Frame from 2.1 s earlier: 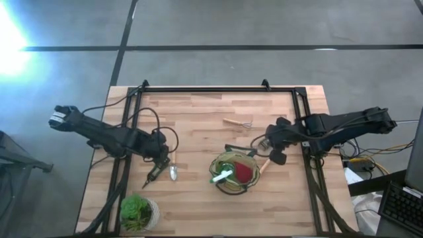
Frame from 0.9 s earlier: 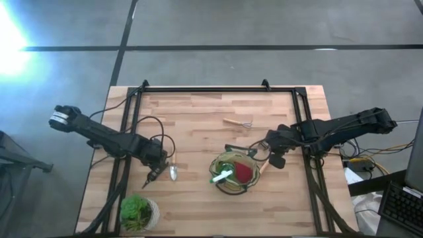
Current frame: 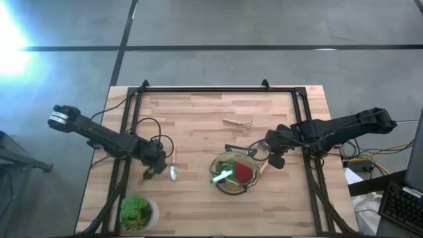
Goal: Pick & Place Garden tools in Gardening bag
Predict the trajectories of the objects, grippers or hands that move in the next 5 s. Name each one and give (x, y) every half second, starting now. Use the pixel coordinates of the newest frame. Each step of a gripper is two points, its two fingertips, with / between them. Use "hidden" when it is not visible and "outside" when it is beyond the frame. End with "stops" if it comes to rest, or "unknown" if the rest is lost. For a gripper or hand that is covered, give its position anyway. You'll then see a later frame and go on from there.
dark green pruning shears: (152, 172) (153, 169) (164, 159) (170, 149) (172, 143) (175, 140) (178, 137) (181, 135) (185, 133) (189, 134) (191, 137)
robot's left gripper: (156, 162)/(157, 163) (162, 158)/(162, 159) (170, 146)/(170, 147) (178, 137)/(179, 138) (176, 131)/(176, 132) (180, 129)/(180, 130) (180, 128)/(181, 129) (183, 126)/(183, 127) (186, 126)/(187, 127) (190, 126)/(190, 127) (192, 129)/(192, 130)
robot's right gripper: (268, 151)/(268, 151) (268, 151)/(268, 151) (267, 150)/(267, 150) (264, 148)/(264, 148) (269, 142)/(269, 142) (283, 126)/(283, 126) stops

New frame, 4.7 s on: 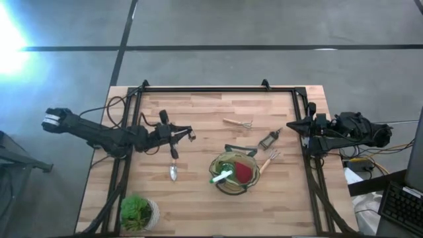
dark green pruning shears: (190, 135) (192, 139) (192, 142) (194, 146) (197, 150) (200, 153) (203, 157) (204, 159) (207, 160) (213, 163) (214, 163)
robot's left gripper: (191, 128)/(192, 129) (193, 132)/(193, 133) (193, 137)/(193, 138) (195, 138)/(195, 139) (199, 141)/(199, 142) (202, 147)/(202, 148) (206, 149)/(206, 151) (206, 150)/(206, 151) (209, 151)/(209, 152) (216, 154)/(216, 155) (217, 154)/(217, 155)

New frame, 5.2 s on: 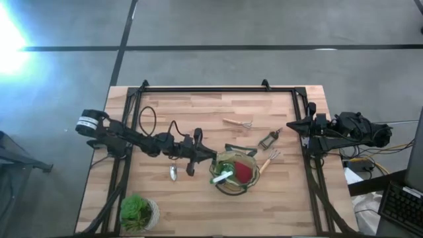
dark green pruning shears: (214, 163) (207, 158) (208, 159) (210, 160) (211, 161) (211, 163) (212, 164) (213, 165) (215, 166) stops
robot's left gripper: (217, 153)/(216, 154) (209, 150)/(209, 151) (209, 150)/(209, 151) (211, 151)/(211, 152) (213, 154)/(213, 155) (213, 156)/(213, 158) (214, 157)/(214, 158) (215, 157)/(215, 159) (216, 158)/(216, 159) (220, 160)/(220, 161) (219, 161)/(219, 162)

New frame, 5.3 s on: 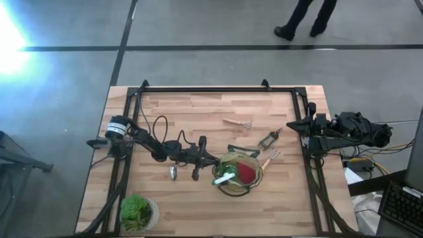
robot's left gripper: (220, 161)/(219, 162) (220, 161)/(219, 162) (220, 160)/(220, 165) (221, 160)/(220, 166) (220, 160)/(218, 169) (217, 161)/(216, 168) (217, 161)/(215, 168) (212, 160)/(210, 167) (205, 155)/(204, 162) (198, 150)/(198, 157) (195, 149)/(194, 155)

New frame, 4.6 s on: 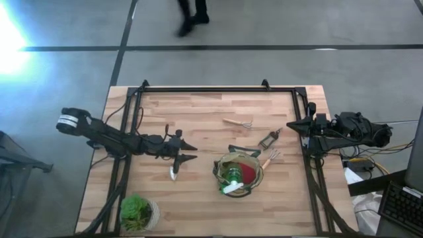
robot's left gripper: (198, 150)/(197, 157) (194, 149)/(194, 155) (187, 145)/(187, 152) (181, 142)/(181, 149) (173, 145)/(173, 146) (170, 146)/(170, 146) stops
robot's right gripper: (286, 125)/(286, 125) (286, 125)/(286, 125) (286, 125)/(286, 125) (286, 125)/(286, 125) (286, 125)/(286, 125) (286, 125)/(286, 125) (286, 125)/(286, 125) (286, 125)/(286, 125) (286, 125)/(286, 125) (275, 123)/(275, 123) (273, 125)/(273, 125)

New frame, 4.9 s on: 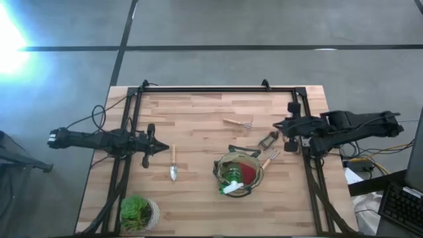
robot's right gripper: (273, 125)/(273, 125) (272, 122)/(273, 117) (271, 129)/(270, 125) (268, 138)/(266, 134) (265, 142)/(263, 138) (263, 142)/(261, 139) (264, 143)/(262, 140) stops

